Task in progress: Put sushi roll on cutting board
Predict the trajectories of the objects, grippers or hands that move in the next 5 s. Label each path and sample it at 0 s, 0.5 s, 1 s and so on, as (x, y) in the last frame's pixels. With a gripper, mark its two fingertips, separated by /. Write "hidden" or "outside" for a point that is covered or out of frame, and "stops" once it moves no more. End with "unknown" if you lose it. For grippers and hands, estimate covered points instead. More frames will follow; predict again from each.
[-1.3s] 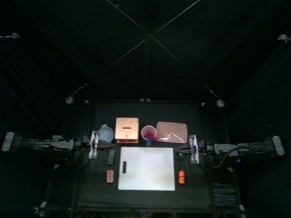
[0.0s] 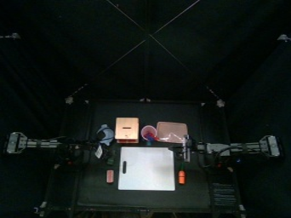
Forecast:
dark green sushi roll: (111, 157) (111, 157) (111, 157) (111, 158) (113, 158) (115, 159) (120, 160) (133, 163) (142, 165) (146, 164) (149, 165)
left gripper: (110, 159)/(113, 154) (108, 160)/(114, 154) (107, 159)/(115, 154) (108, 160)/(116, 156) (110, 161)/(117, 157) (112, 162)/(119, 158) (117, 162)/(123, 159) (130, 165)/(138, 162) (138, 166)/(146, 164) (142, 165)/(150, 163) (144, 165)/(151, 163)

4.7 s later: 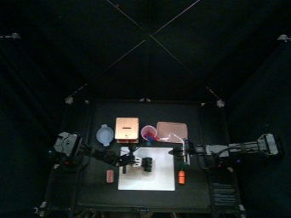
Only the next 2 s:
left gripper: (144, 165)/(152, 163) (145, 165)/(150, 162) (140, 167)/(148, 163) (131, 168)/(140, 165) (126, 169)/(132, 167)
right gripper: (168, 152)/(168, 153) (168, 152)/(168, 153) (169, 156)/(169, 157) (170, 160)/(170, 161) (169, 160)/(169, 161)

